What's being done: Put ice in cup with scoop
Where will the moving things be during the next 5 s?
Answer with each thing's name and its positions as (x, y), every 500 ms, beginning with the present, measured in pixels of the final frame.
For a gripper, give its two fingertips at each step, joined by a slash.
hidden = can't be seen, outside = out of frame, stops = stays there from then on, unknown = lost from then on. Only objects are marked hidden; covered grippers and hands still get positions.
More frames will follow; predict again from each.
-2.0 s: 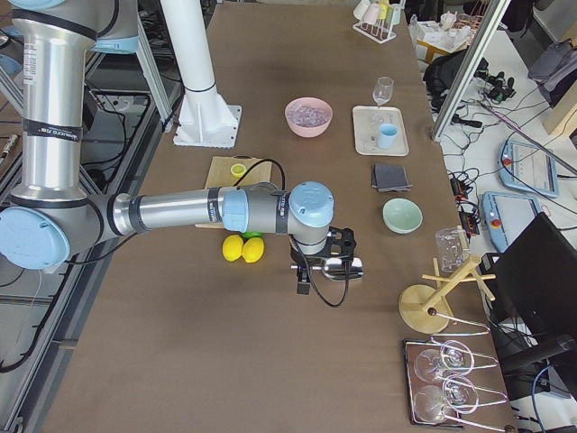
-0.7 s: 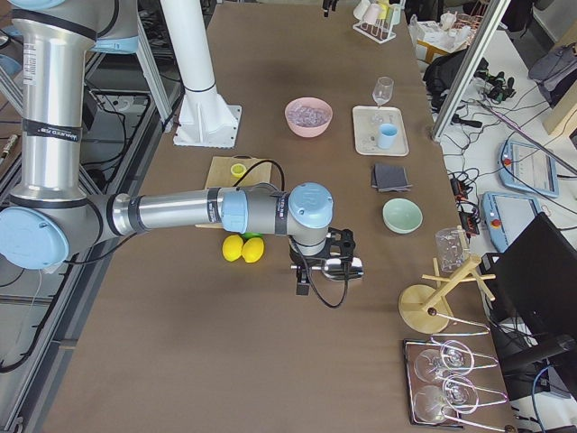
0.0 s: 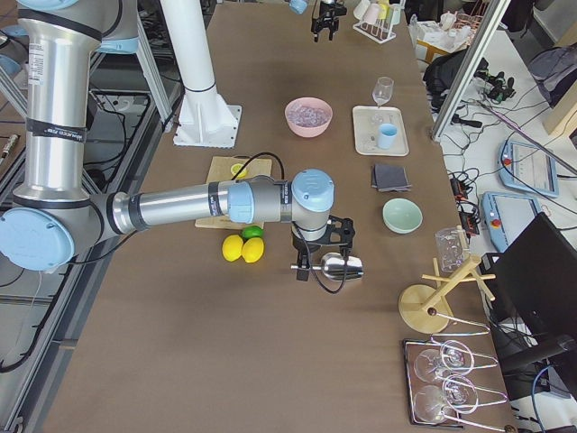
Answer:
robot's left gripper: (330, 40)/(317, 42) (322, 55)/(306, 53) (322, 68)/(306, 66) (318, 79)/(301, 77) (315, 93)/(297, 92) (317, 101)/(298, 102) stops
robot's right gripper: (306, 246)/(302, 276) (306, 237)/(302, 265) (309, 241)/(305, 268) (309, 242)/(305, 268) (306, 247)/(303, 273) (302, 255)/(301, 278) (300, 258)/(300, 280) (300, 258)/(300, 279) (299, 259)/(299, 278) stops

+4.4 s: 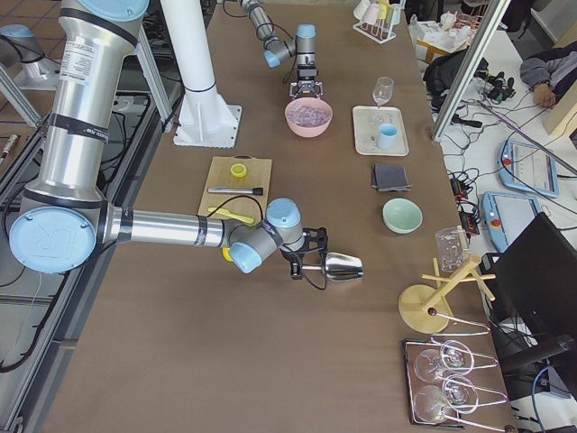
metal scoop: (335, 267) (333, 259) (331, 250) (329, 235) (327, 206) (330, 186) (333, 166) (331, 148) (324, 131) (318, 120) (313, 112)
robot's right gripper: (299, 260)/(300, 276) (299, 262)/(299, 273) (298, 263)/(299, 269) (293, 236)/(294, 242) (296, 219)/(299, 224) (302, 209)/(307, 213) (319, 183)/(325, 185) (327, 164)/(334, 164) (321, 146)/(327, 146) (318, 125)/(323, 125) (312, 116)/(317, 116)

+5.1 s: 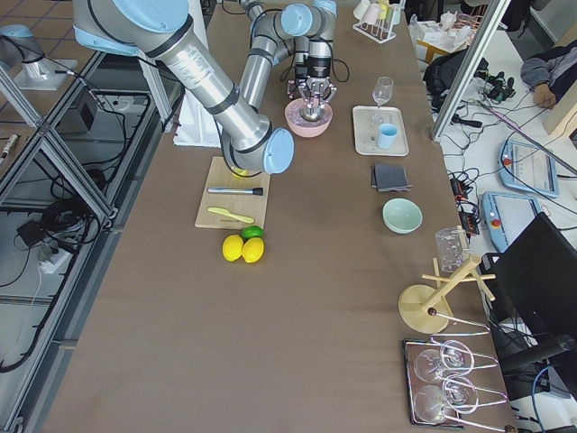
robot's right gripper: (311, 116)/(317, 116) (310, 115)/(315, 116) (310, 116)/(315, 116) (309, 113)/(314, 114) (311, 116)/(316, 116) (309, 117)/(315, 118) (311, 117)/(316, 117) (312, 124)/(317, 124) (309, 129)/(314, 129) (309, 133)/(314, 133) (308, 135)/(313, 134)

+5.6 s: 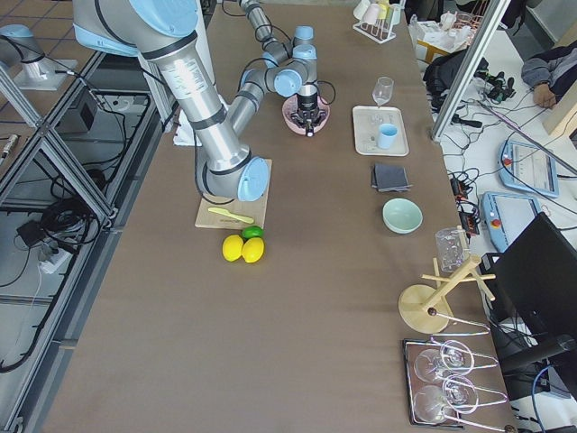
metal scoop: (306, 117) (309, 117) (312, 117) (313, 117) (315, 117) (335, 123) (355, 130) (372, 136) (378, 136) (382, 135) (382, 133)
robot's left gripper: (312, 107)/(294, 107) (312, 107)/(294, 107) (312, 107)/(294, 107) (313, 106)/(294, 106) (313, 105)/(295, 105) (315, 100)/(297, 99) (316, 95)/(297, 93) (314, 85)/(296, 83) (321, 77)/(304, 77) (327, 69)/(312, 71) (335, 40)/(327, 45)
robot's right gripper: (306, 135)/(311, 135) (311, 133)/(316, 132) (313, 137)/(318, 137) (312, 134)/(317, 134) (314, 134)/(319, 134) (327, 136)/(332, 137) (341, 149)/(346, 151) (352, 153)/(357, 156) (360, 149)/(365, 152) (365, 145)/(370, 148) (363, 143)/(368, 145)

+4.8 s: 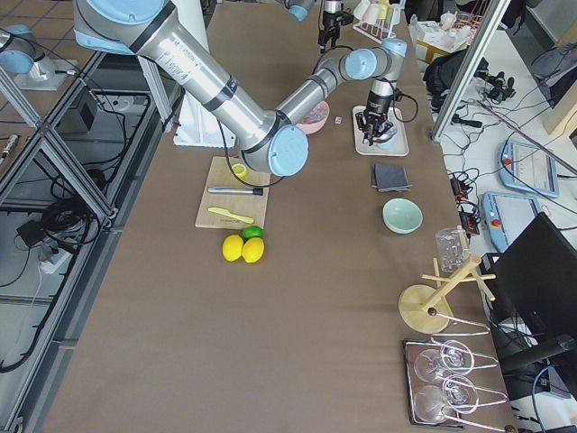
metal scoop: (382, 133) (381, 133) (380, 133) (380, 131) (380, 130) (373, 142) (360, 170) (349, 201) (344, 236) (338, 255) (334, 269)
robot's left gripper: (332, 52)/(322, 56) (337, 15)/(335, 22) outside/(337, 2) outside/(334, 0) outside/(331, 0) stops
robot's right gripper: (364, 144)/(369, 146) (362, 142)/(368, 144) (365, 142)/(370, 143) (366, 138)/(372, 139) (368, 138)/(373, 139) (366, 137)/(371, 138) (338, 161)/(342, 164) (311, 203)/(311, 208) (303, 232)/(302, 237) (295, 251)/(294, 257) (295, 262)/(294, 268)

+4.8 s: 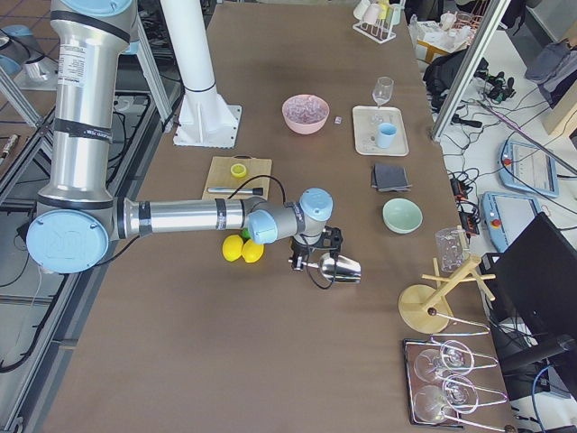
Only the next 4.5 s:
robot's right gripper: (295, 260)/(294, 266) (295, 264)/(295, 270) (295, 267)/(295, 273) (296, 269)/(296, 276) (301, 253)/(299, 277) (305, 248)/(304, 276) (299, 261)/(300, 292) (295, 272)/(295, 304) stops

